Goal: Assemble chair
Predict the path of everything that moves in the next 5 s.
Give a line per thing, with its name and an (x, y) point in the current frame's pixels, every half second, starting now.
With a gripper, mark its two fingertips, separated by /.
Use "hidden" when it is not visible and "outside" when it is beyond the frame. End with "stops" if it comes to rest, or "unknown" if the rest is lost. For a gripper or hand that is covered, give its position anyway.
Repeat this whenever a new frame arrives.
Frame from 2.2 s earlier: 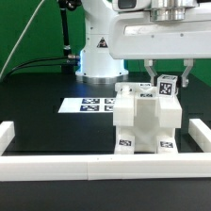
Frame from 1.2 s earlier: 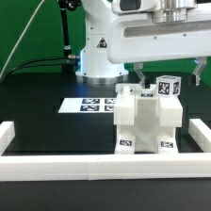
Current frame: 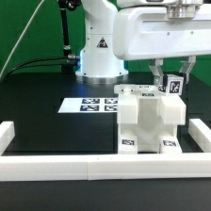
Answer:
white chair assembly: (149, 116) (149, 117) (152, 116) (155, 116) (155, 116) (155, 116) (155, 116) (156, 116) (155, 116) (154, 115) (156, 114)
white tagged cube nut: (171, 85) (171, 86) (171, 86) (176, 86) (176, 86) stops
gripper: (165, 85)/(179, 83) (162, 85)/(179, 85) (164, 85)/(180, 86) (169, 85)/(182, 86) (164, 87)/(201, 87) (162, 90)/(201, 88) (162, 93)/(192, 89) (170, 92)/(185, 91) (169, 92)/(186, 92) (171, 92)/(187, 93) (165, 91)/(194, 93)

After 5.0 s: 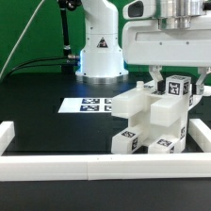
gripper: (165, 91)/(194, 93) (162, 89)/(198, 92) (162, 68)/(200, 67) (161, 58)/(199, 56) (163, 51)/(200, 49) (170, 53)/(204, 52) (165, 55)/(199, 54) (152, 61)/(183, 59) (149, 64)/(180, 62) (155, 80)/(184, 79) (154, 84)/(183, 83)

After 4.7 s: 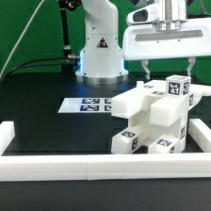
gripper: (155, 80)/(184, 78) (154, 86)/(182, 85) (151, 89)/(179, 87) (146, 94)/(174, 94) (144, 104)/(172, 104) (148, 106)/(177, 106) (146, 107)/(175, 107) (147, 110)/(171, 110) (153, 110)/(165, 110) (153, 110)/(165, 110) (147, 91)/(159, 91)

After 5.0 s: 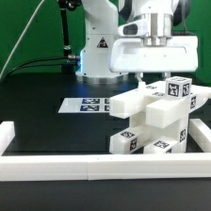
white tagged cube nut: hidden (150, 77) (146, 64) (142, 51) (143, 59) (143, 66) (142, 71) (141, 73) (141, 75) (141, 77) (141, 78)
gripper: (147, 91)/(159, 91) (142, 69)/(154, 68) (139, 67)/(153, 66) (133, 47)/(148, 47) (133, 52)/(148, 52) (135, 62)/(150, 62) (133, 65)/(148, 65) (133, 69)/(148, 69) (135, 72)/(150, 72) (132, 73)/(147, 73) (128, 73)/(151, 73)

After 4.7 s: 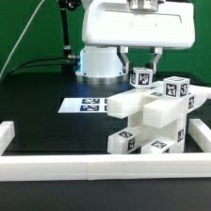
gripper: (132, 73)/(147, 73) (124, 73)/(154, 73) (122, 73)/(156, 74) (120, 64)/(155, 62) (120, 70)/(157, 68) (124, 77)/(160, 75) (132, 77)/(151, 76) (135, 77)/(152, 76) (135, 76)/(151, 77) (138, 76)/(152, 77) (125, 78)/(159, 77)

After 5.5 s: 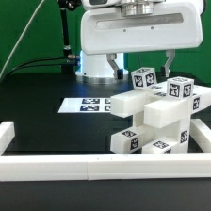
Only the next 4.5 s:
gripper: (123, 78)/(160, 76) (132, 79)/(165, 75) (137, 79)/(157, 77) (139, 79)/(156, 78) (141, 78)/(156, 79) (135, 78)/(159, 79) (127, 80)/(164, 78) (129, 81)/(161, 78) (137, 80)/(152, 79) (138, 80)/(154, 80)

